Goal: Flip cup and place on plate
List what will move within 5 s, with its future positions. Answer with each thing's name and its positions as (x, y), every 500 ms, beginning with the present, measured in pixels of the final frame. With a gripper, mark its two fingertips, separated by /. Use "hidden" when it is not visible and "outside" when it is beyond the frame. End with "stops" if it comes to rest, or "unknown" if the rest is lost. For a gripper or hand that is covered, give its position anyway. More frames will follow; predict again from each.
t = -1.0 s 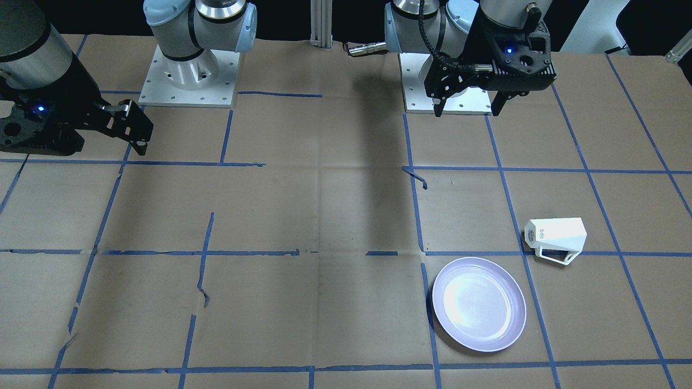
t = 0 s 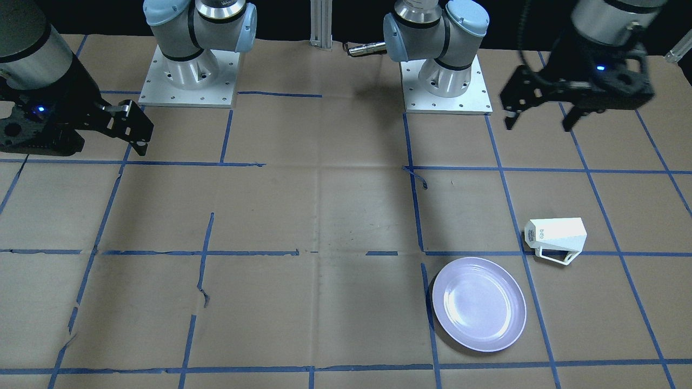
white faceted cup: (556, 238) (556, 238) (556, 238) (556, 238) (556, 238) (556, 238) (556, 238) (557, 239) (565, 244) (579, 219) (593, 196)
robot's left gripper: (593, 137)/(541, 134) outside/(656, 137) outside/(669, 171) (630, 231)/(615, 215) (584, 244)/(580, 226) (561, 229)/(567, 211) (558, 226)/(566, 208) (560, 226)/(561, 222) (567, 231)/(567, 229) (591, 202)/(591, 201) (596, 178)/(596, 177)

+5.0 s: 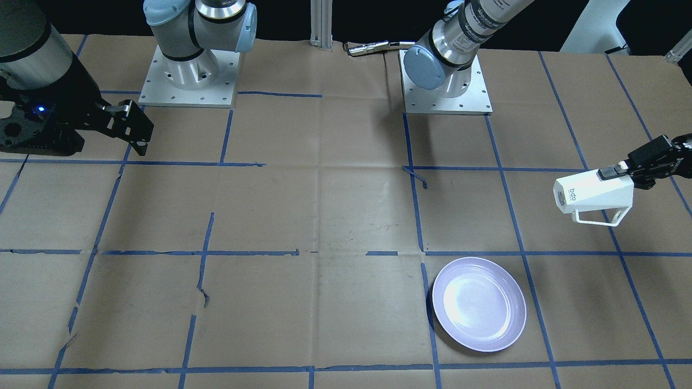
white faceted cup: (594, 196) (576, 206) (555, 223) (526, 254) (498, 286) (490, 290) stops
robot's left gripper: (597, 178)/(597, 177) (583, 185)/(582, 184) (536, 201)/(534, 201) (498, 223)/(496, 222) (481, 270)/(479, 269) (472, 279)/(469, 279) (474, 283)/(465, 281) (498, 287)/(459, 278) (514, 235)/(465, 227) (491, 169)/(440, 167) (477, 140)/(425, 138)

